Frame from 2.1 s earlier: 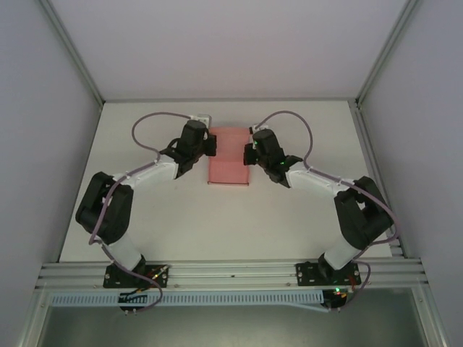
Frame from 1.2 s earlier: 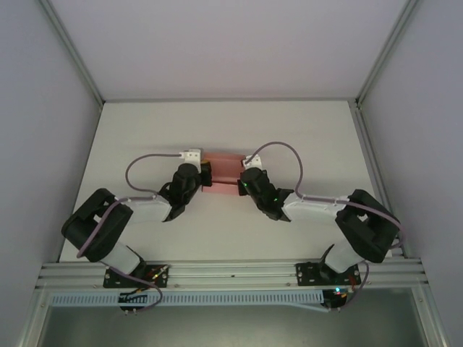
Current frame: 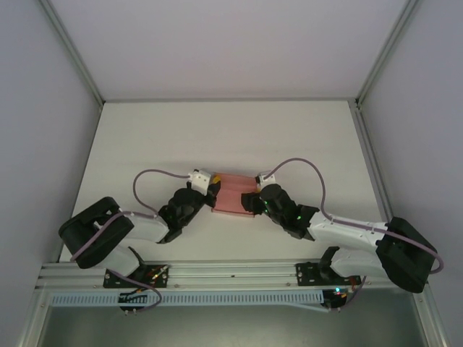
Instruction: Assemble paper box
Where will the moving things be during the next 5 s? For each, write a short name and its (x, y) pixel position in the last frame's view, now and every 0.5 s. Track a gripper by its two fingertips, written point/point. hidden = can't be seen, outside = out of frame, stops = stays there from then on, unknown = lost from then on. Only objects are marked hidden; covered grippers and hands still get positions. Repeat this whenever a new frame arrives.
pink paper box: (235, 194) (236, 199) (239, 197) (241, 194) (241, 184) (240, 182) (238, 178) (235, 168) (232, 157) (227, 161) (223, 176)
robot's left gripper: (215, 175)/(219, 176) (216, 180)/(221, 183) (221, 178)/(222, 178) (220, 180)/(221, 180) (215, 173)/(216, 174) (216, 169)/(216, 169) (214, 166)/(214, 166) (212, 146)/(212, 146) (213, 141)/(213, 141) (212, 151)/(212, 151) (197, 166)/(219, 168)
robot's right gripper: (244, 192)/(255, 189) (248, 195)/(256, 193) (249, 194)/(252, 194) (245, 194)/(253, 192) (262, 190)/(284, 184) (265, 163)/(289, 151) (256, 164)/(265, 157) (253, 154)/(253, 154) (249, 145)/(249, 145) (247, 154)/(247, 154) (243, 166)/(243, 166)

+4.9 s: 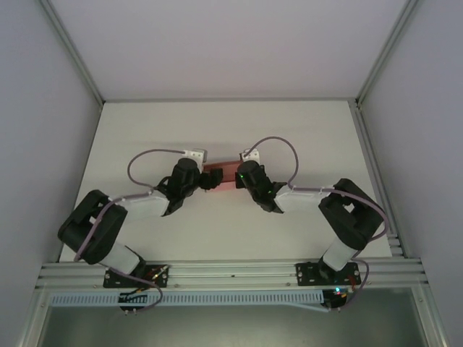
pink paper box: (224, 176) (219, 179) (218, 184) (218, 180) (219, 179) (219, 179) (218, 180) (217, 179) (220, 177) (233, 174) (240, 174)
robot's left gripper: (201, 165)/(219, 168) (184, 168)/(208, 168) (179, 164)/(202, 156) (189, 180)/(206, 174) (194, 182)/(206, 177) (200, 178)/(206, 175) (199, 180)/(201, 178) (200, 179)/(201, 177) (200, 175)/(202, 171) (204, 147)/(225, 156) (225, 164)/(240, 189)
robot's right gripper: (244, 165)/(244, 165) (244, 170)/(244, 170) (240, 174)/(242, 173) (239, 183)/(245, 181) (247, 190)/(267, 185) (254, 178)/(278, 178) (237, 170)/(256, 175) (225, 169)/(235, 174) (226, 167)/(232, 170) (244, 156)/(250, 162) (247, 163)/(251, 173)

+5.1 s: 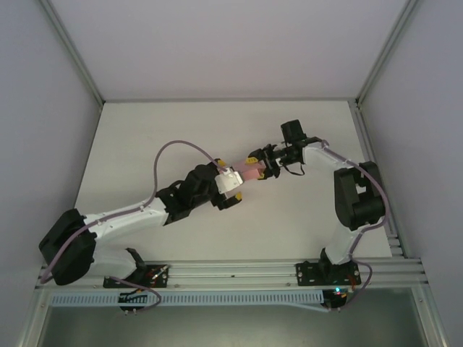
pink paper box: (242, 173) (239, 175) (236, 177) (232, 178) (231, 185) (232, 184) (232, 184) (231, 184) stops
robot's left gripper: (224, 165)/(239, 190) (222, 168)/(232, 185) (226, 173)/(230, 183) (218, 177)/(221, 187) (218, 183)/(220, 192) (218, 182)/(221, 191) (217, 183)/(220, 192) (216, 184)/(219, 192) (217, 183)/(220, 191) (217, 181)/(220, 190) (206, 158)/(221, 178)
robot's right gripper: (246, 162)/(250, 172) (247, 164)/(251, 174) (248, 158)/(258, 174) (277, 144)/(295, 142) (249, 170)/(260, 162) (250, 168)/(251, 168) (248, 169)/(248, 169) (246, 169)/(246, 169) (248, 172)/(249, 172) stops

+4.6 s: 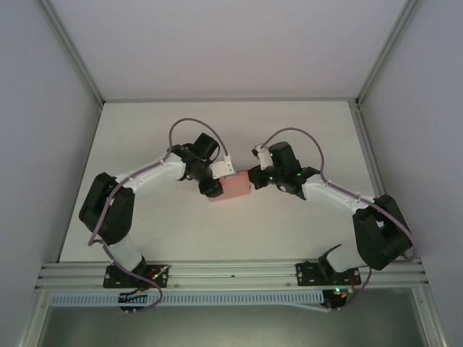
robot's left gripper: (216, 180)/(220, 190) (202, 158)/(218, 175) (200, 175)/(206, 180) (202, 178)/(202, 178) (205, 178)/(205, 178) (206, 178)/(206, 178) (207, 180)/(207, 180) (205, 181)/(205, 181) (205, 183)/(205, 183) stops

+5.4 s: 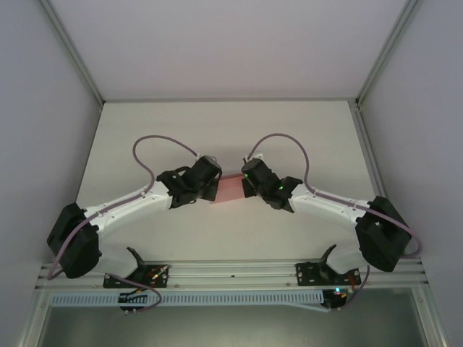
robot's left gripper: (209, 184)/(209, 184) (209, 181)/(209, 181) (209, 181)/(209, 181) (208, 181)/(208, 181) (207, 185)/(207, 185) (208, 187)/(208, 187) (209, 186)/(209, 186) (207, 187)/(211, 188) (192, 180)/(218, 184) (199, 184)/(212, 182) (210, 185)/(210, 185)
robot's right gripper: (249, 176)/(249, 176) (249, 176)/(250, 176) (250, 176)/(250, 176) (249, 176)/(249, 176) (249, 176)/(249, 176) (247, 176)/(251, 175) (240, 170)/(261, 166) (249, 173)/(260, 173) (248, 173)/(258, 174) (248, 172)/(256, 173) (247, 177)/(252, 175)

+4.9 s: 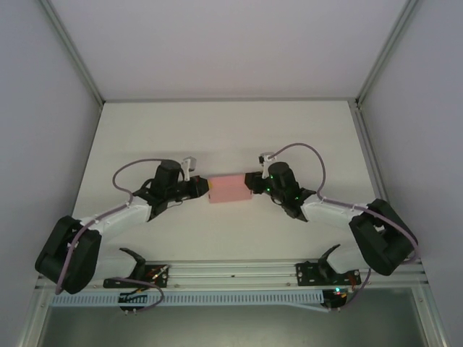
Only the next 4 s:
pink paper box: (230, 189) (230, 189) (227, 190) (227, 190) (229, 185) (232, 179) (234, 174) stops
robot's left gripper: (209, 185)/(209, 185) (210, 185)/(210, 185) (198, 171)/(218, 169) (160, 151)/(184, 144) (142, 159)/(167, 151) (139, 158)/(165, 150) (135, 161)/(161, 152) (134, 160)/(160, 151) (123, 156)/(151, 147)
robot's right gripper: (246, 174)/(252, 173) (249, 178)/(252, 177) (242, 170)/(260, 165) (223, 183)/(235, 161) (222, 199)/(224, 179) (226, 180)/(226, 170) (230, 174)/(229, 160) (229, 187)/(228, 161) (243, 145)/(266, 125)

